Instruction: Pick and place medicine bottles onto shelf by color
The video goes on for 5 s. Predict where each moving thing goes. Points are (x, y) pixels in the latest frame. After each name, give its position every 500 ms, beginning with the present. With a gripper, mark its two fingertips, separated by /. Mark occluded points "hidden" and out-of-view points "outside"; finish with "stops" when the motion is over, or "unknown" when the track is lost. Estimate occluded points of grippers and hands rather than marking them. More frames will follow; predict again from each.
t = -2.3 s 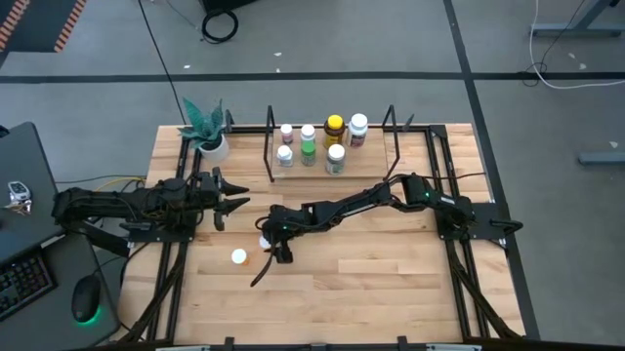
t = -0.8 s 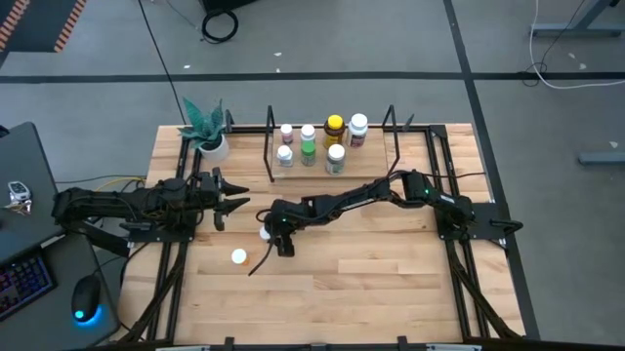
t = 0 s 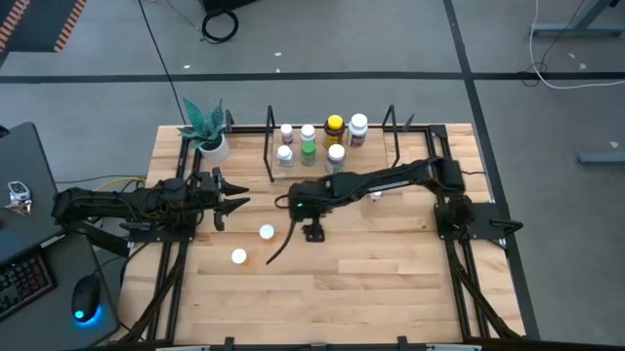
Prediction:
robot's right gripper: (302, 231)/(301, 210) (353, 213)/(357, 195) (370, 203)/(375, 186) (370, 200)/(374, 183) (373, 202)/(376, 185) (373, 201)/(375, 188) (371, 198)/(373, 188) (355, 175)/(358, 166) (351, 165)/(354, 155) stops

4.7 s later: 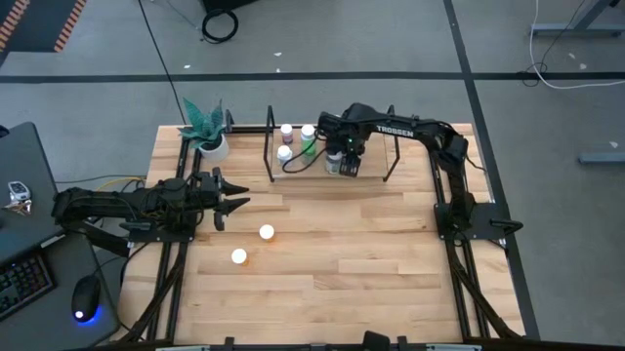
robot's right gripper: (352, 165)/(354, 156) (351, 166)/(354, 155) (353, 166)/(357, 153) (349, 120)/(356, 109) (358, 105)/(366, 99) (361, 110)/(367, 103) (358, 116)/(364, 110) (350, 114)/(355, 106) (345, 121)/(349, 112) (342, 124)/(346, 115) (342, 126)/(346, 117)

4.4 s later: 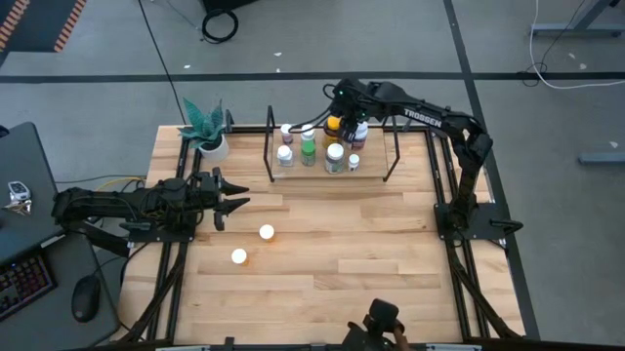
robot's right gripper: (343, 122)/(348, 114) (339, 124)/(344, 115) (345, 148)/(347, 138) (349, 164)/(352, 154) (341, 158)/(344, 148) (342, 156)/(345, 147) (339, 156)/(342, 146) (342, 152)/(345, 142) (352, 154)/(356, 144) (362, 155)/(367, 146) (368, 159)/(373, 150)

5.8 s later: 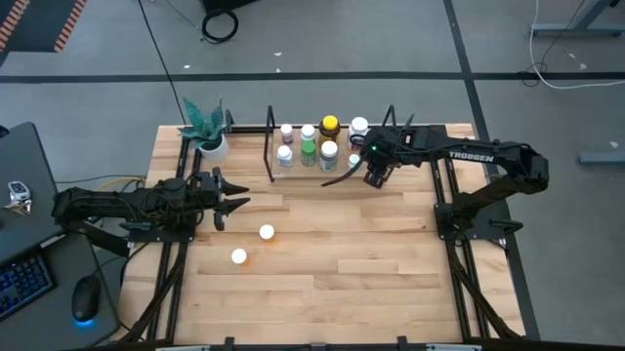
robot's right gripper: (368, 164)/(373, 155) (372, 167)/(376, 157) (367, 170)/(371, 161) (361, 168)/(364, 158) (361, 163)/(365, 154) (368, 144)/(370, 135) (366, 134)/(368, 125) (363, 134)/(366, 125) (350, 149)/(354, 139) (364, 158)/(367, 149) (385, 181)/(384, 171)

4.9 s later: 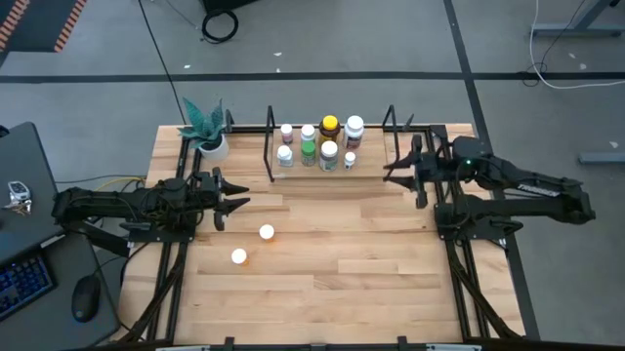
orange pill bottle with white cap: (267, 234) (267, 234) (267, 234) (267, 234) (267, 234) (267, 234) (267, 234) (267, 234) (271, 230) (276, 225) (282, 219)
orange pill bottle with white cap: (240, 257) (240, 257) (240, 257) (240, 257) (240, 257) (240, 257) (240, 257) (240, 257) (250, 247) (262, 234) (270, 224)
robot's left gripper: (249, 189)/(250, 198) (249, 189)/(250, 198) (249, 189)/(250, 197) (249, 200)/(248, 207) (250, 219)/(250, 229) (225, 244)/(227, 252) (211, 270)/(213, 275) (216, 263)/(221, 270) (238, 255)/(242, 262) (255, 238)/(258, 245) (263, 225)/(266, 232)
robot's right gripper: (384, 176)/(383, 167) (388, 179)/(387, 172) (390, 190)/(388, 185) stops

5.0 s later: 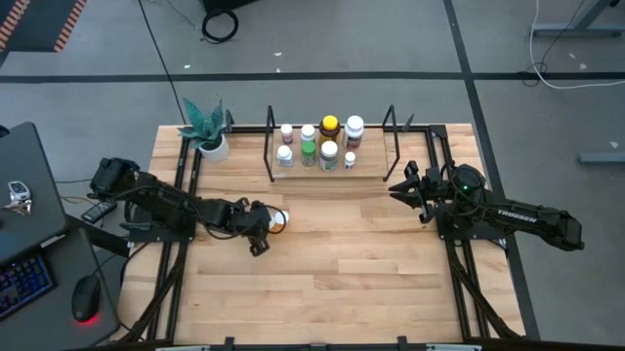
orange pill bottle with white cap: (282, 219) (295, 215) (306, 210) (316, 207) (329, 203) (342, 200) stops
orange pill bottle with white cap: (270, 224) (281, 217) (291, 212) (302, 207) (314, 202) (327, 198) stops
robot's left gripper: (263, 225)/(266, 232) (275, 219)/(277, 225) (287, 213)/(289, 219) (295, 204)/(296, 210) (308, 200)/(309, 206) (321, 198)/(323, 204) (322, 197)/(323, 201) (299, 195)/(299, 197) (278, 185)/(278, 186) (257, 180)/(257, 181) (247, 179)/(247, 179)
robot's right gripper: (390, 193)/(388, 188) (390, 193)/(388, 188) (390, 193)/(388, 188) (390, 193)/(388, 188) (390, 193)/(389, 188) (390, 193)/(389, 188) (390, 193)/(389, 187) (390, 193)/(389, 187) (391, 193)/(389, 187) (392, 190)/(390, 185) (404, 174)/(402, 169)

